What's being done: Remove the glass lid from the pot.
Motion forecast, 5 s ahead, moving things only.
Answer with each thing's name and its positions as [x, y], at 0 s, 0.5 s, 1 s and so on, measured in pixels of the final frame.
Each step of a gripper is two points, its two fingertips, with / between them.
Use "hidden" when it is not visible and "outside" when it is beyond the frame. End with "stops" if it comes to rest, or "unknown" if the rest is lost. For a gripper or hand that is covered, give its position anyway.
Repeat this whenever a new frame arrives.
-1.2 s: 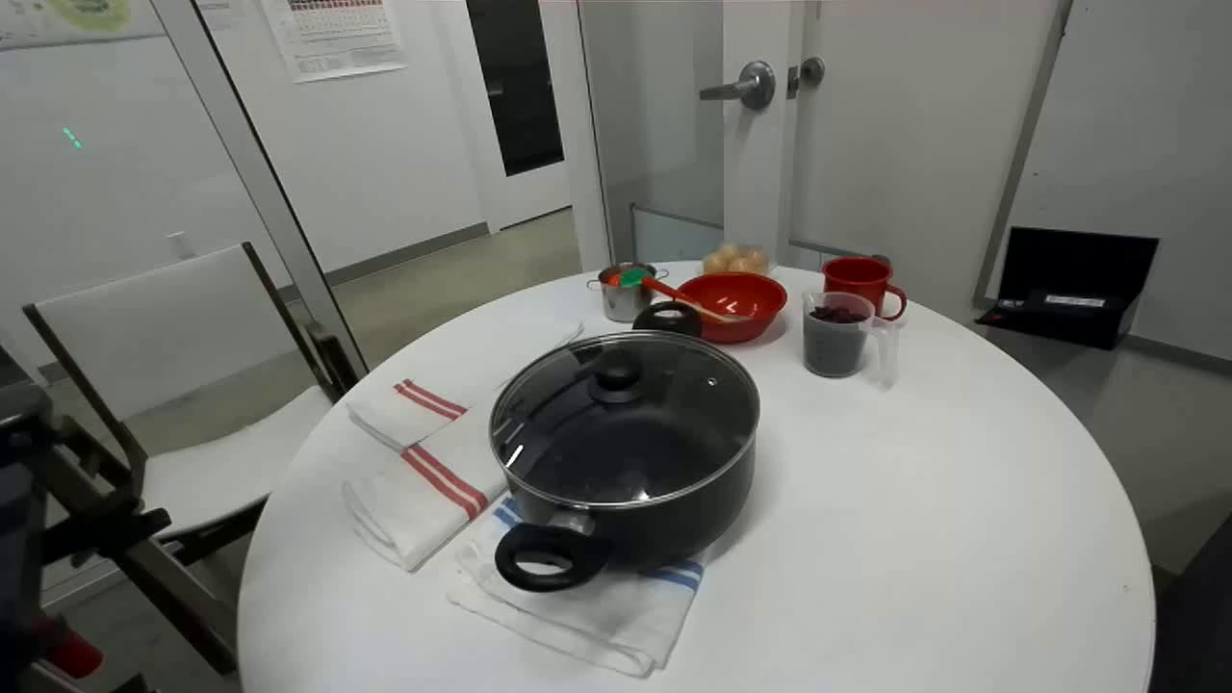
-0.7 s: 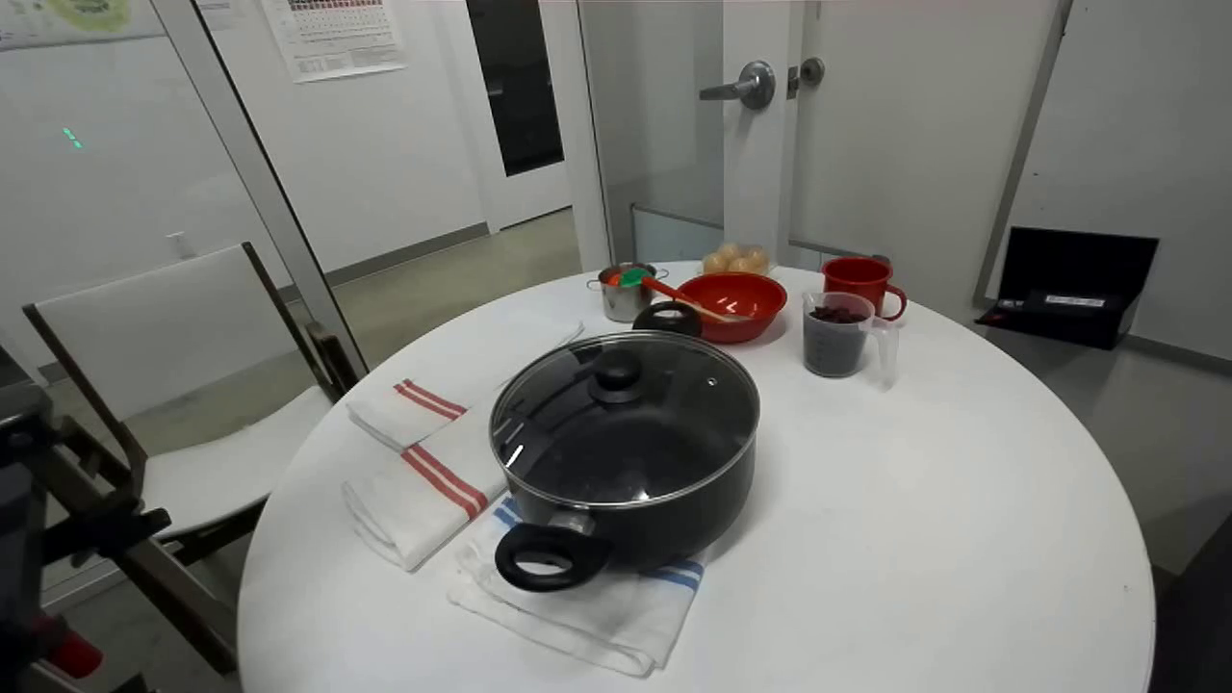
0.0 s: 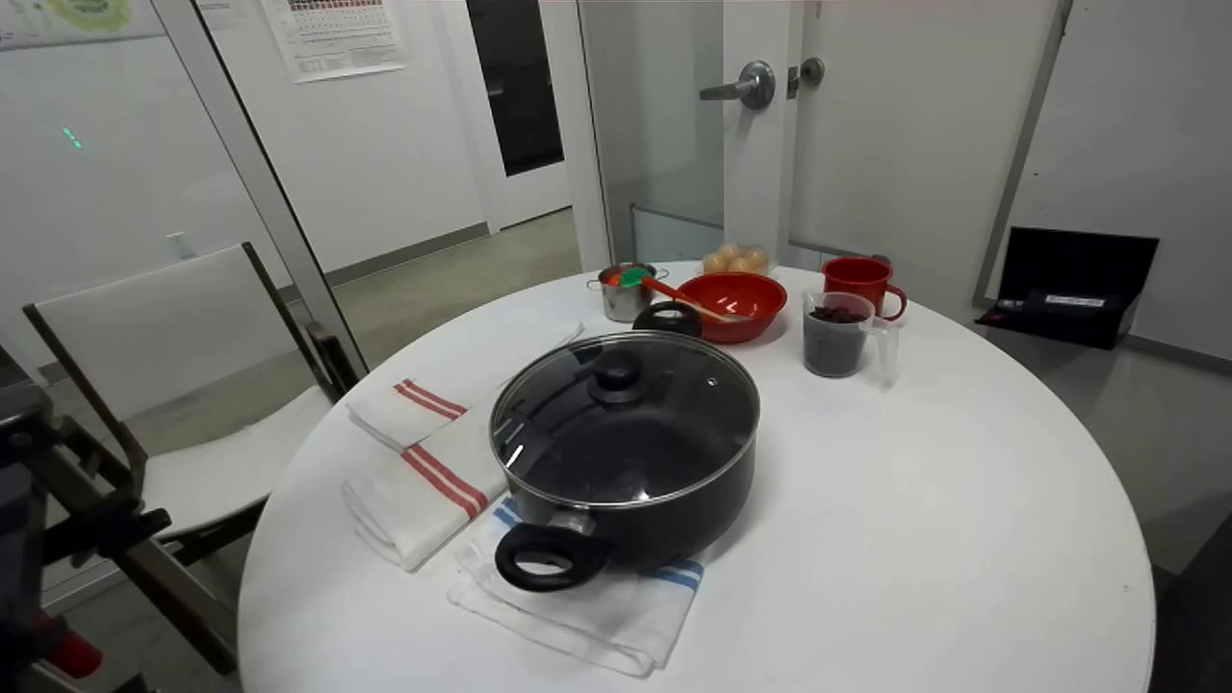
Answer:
glass lid with black knob: [624, 414] [624, 414] [624, 414] [624, 414] [624, 414] [624, 414] [624, 414] [625, 413] [626, 412] [627, 404] [612, 361]
gripper: outside [20, 97]/[20, 98] [353, 216]/[293, 213] [547, 284]/[468, 275] [654, 326]/[570, 311] [672, 356]/[593, 335] [672, 386]/[596, 362] [668, 392]/[599, 369] [646, 384]/[606, 371] [646, 380]/[607, 367] [640, 325]/[598, 315]

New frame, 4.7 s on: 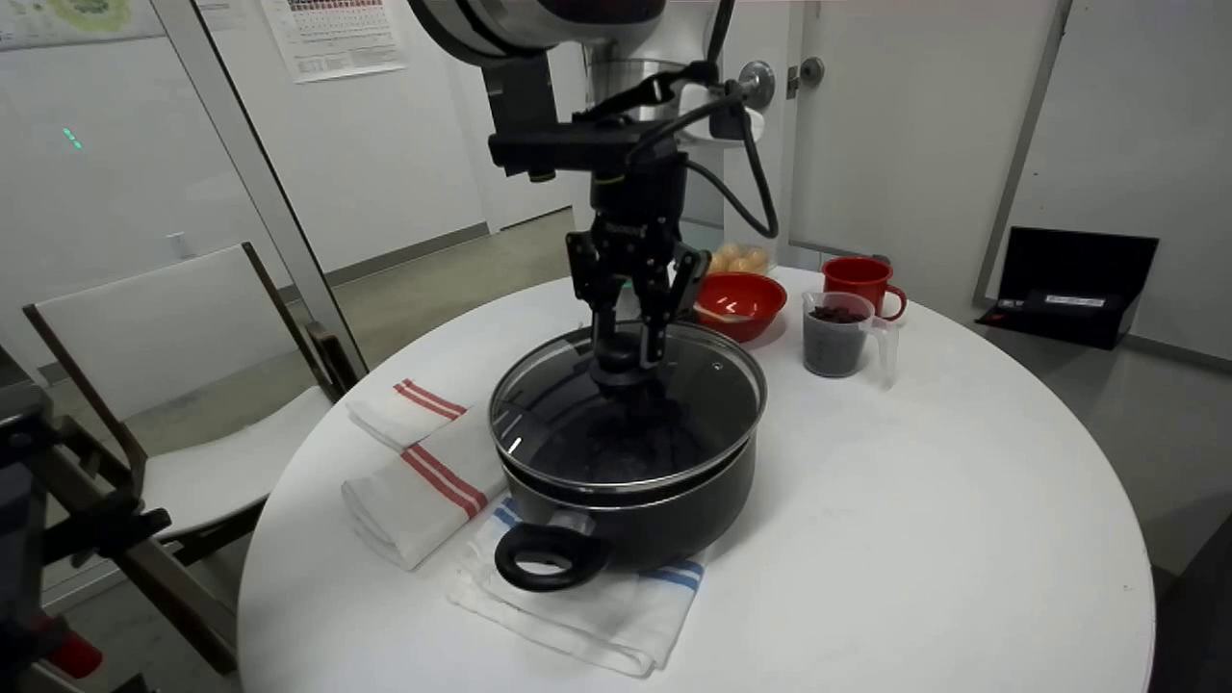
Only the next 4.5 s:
glass lid with black knob: [628, 400] [604, 341] [537, 287] [472, 278] [470, 303] [486, 332] [508, 350] [521, 376] stops
gripper: [648, 368]/[608, 355] [627, 302]/[585, 293] [559, 250]/[519, 249] [494, 242]/[455, 244] [492, 272]/[455, 276] [504, 305]/[470, 308] [527, 325]/[494, 328] [537, 353]/[505, 356] [537, 351]/[504, 353] [553, 331]/[494, 336]

